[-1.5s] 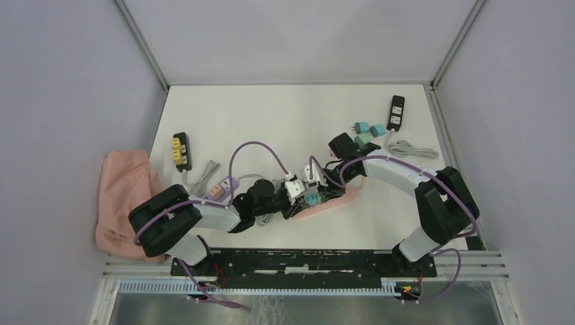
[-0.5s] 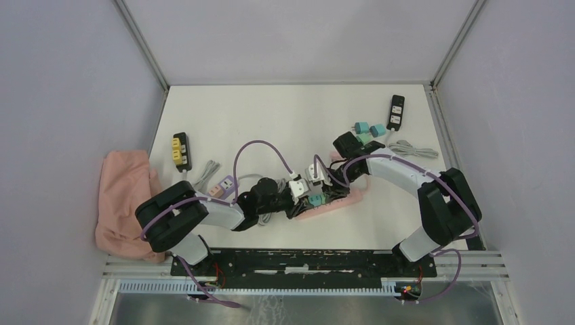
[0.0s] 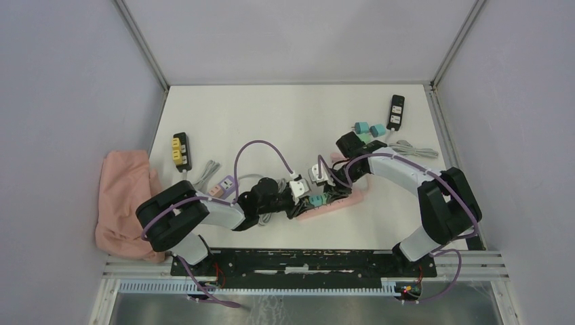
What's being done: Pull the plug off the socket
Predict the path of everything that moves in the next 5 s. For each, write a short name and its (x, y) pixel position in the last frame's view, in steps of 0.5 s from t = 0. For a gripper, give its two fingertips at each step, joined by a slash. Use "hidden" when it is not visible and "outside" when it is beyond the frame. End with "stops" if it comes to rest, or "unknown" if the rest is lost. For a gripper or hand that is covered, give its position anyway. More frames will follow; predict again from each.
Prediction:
green plug: (327, 197) (329, 195) (332, 193) (349, 170) (366, 147) (371, 143) (374, 140) (375, 139) hidden hidden (375, 137)
robot's left gripper: (311, 199)/(313, 205) (311, 199)/(314, 205) (314, 197)/(317, 203) (315, 199)/(317, 205) (314, 199)/(317, 205) (314, 198)/(317, 205) (314, 198)/(317, 205) (314, 198)/(316, 205) (310, 198)/(315, 209) (299, 195)/(309, 214) (296, 194)/(304, 209)
robot's right gripper: (326, 202)/(323, 195) (327, 200)/(325, 194) (331, 197)/(329, 191) (332, 195)/(329, 188) (355, 152)/(359, 150) (376, 135)/(382, 137) (367, 132)/(380, 136) (370, 131)/(383, 126) (347, 177)/(349, 156) (336, 198)/(331, 174) (322, 210)/(315, 190)

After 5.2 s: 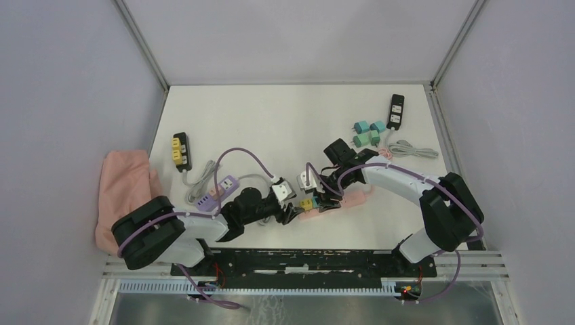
robot's left gripper: (297, 195)/(304, 209) (301, 197)/(308, 211) (305, 204)/(307, 208) stops

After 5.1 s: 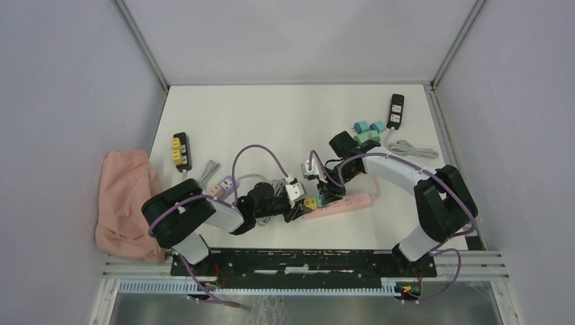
teal plug: (323, 200) (323, 200) (324, 199) (324, 199) (324, 198) (331, 187) (343, 167) (354, 147) (353, 143) (346, 147) (343, 149)
robot's right gripper: (321, 203)/(320, 197) (322, 205)/(320, 199) (326, 201)/(324, 195) (325, 201)/(323, 195) (322, 202)/(320, 196) (327, 191)/(325, 185) (341, 166)/(342, 160) (356, 136)/(360, 135) (355, 133)/(361, 134) (354, 133)/(366, 132) (348, 148)/(353, 139)

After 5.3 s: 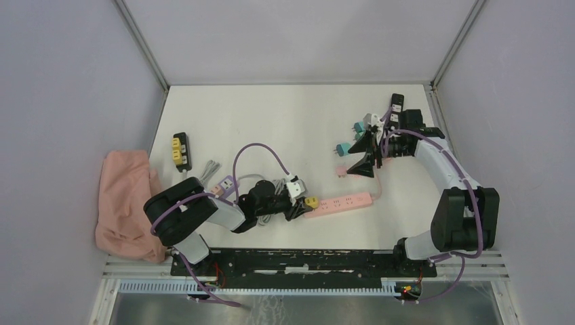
robot's left gripper: (309, 201)/(312, 207) (309, 201)/(312, 207) (309, 201)/(312, 206) (308, 201)/(310, 206) (308, 201)/(310, 207) (307, 201)/(310, 207) (304, 201)/(308, 207) (304, 200)/(307, 205) (304, 198)/(308, 203) (305, 192)/(312, 204) (292, 184)/(304, 201)
robot's right gripper: (346, 171)/(347, 152) (342, 204)/(334, 179) (340, 209)/(330, 185) (338, 213)/(326, 189) (336, 214)/(325, 191) (335, 215)/(326, 197) (330, 210)/(325, 199) (330, 208)/(325, 198) (330, 206)/(325, 196) (336, 208)/(330, 198) (345, 211)/(337, 195)

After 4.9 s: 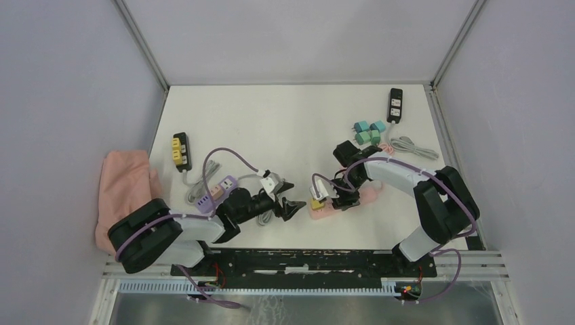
robot's left gripper: (294, 185)/(306, 202) (282, 183)/(297, 202) (279, 186)/(294, 205) (279, 188)/(294, 206) (279, 187)/(294, 206) (279, 187)/(294, 206) (279, 188)/(294, 207) (286, 189)/(300, 208) (295, 188)/(308, 208) (311, 191)/(320, 211) (318, 194)/(325, 210)
robot's right gripper: (343, 210)/(336, 197) (345, 210)/(336, 189) (334, 210)/(325, 188) (327, 212)/(319, 190) (326, 214)/(318, 192) (323, 214)/(315, 193) (316, 209)/(314, 203) (319, 202)/(317, 196) stops

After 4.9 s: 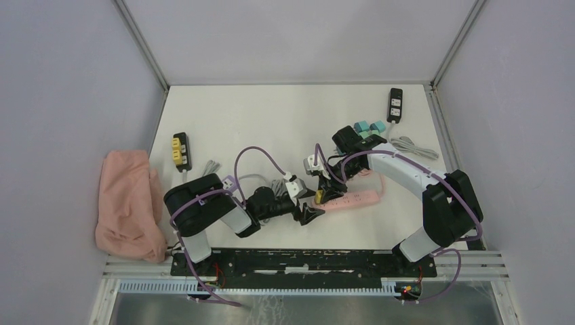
yellow plug: (322, 196) (322, 195) (322, 194) (322, 194) (322, 195) (320, 192) (321, 194) (321, 194) (323, 191) (332, 171) (339, 153)
robot's right gripper: (320, 201)/(318, 195) (321, 200)/(319, 194) (321, 198)/(319, 192) (320, 202)/(318, 195) (322, 199)/(320, 192) (319, 196)/(318, 190) (317, 199)/(315, 192) (320, 199)/(318, 192) (322, 195)/(320, 189) (327, 178)/(327, 173) (343, 135)/(348, 133)

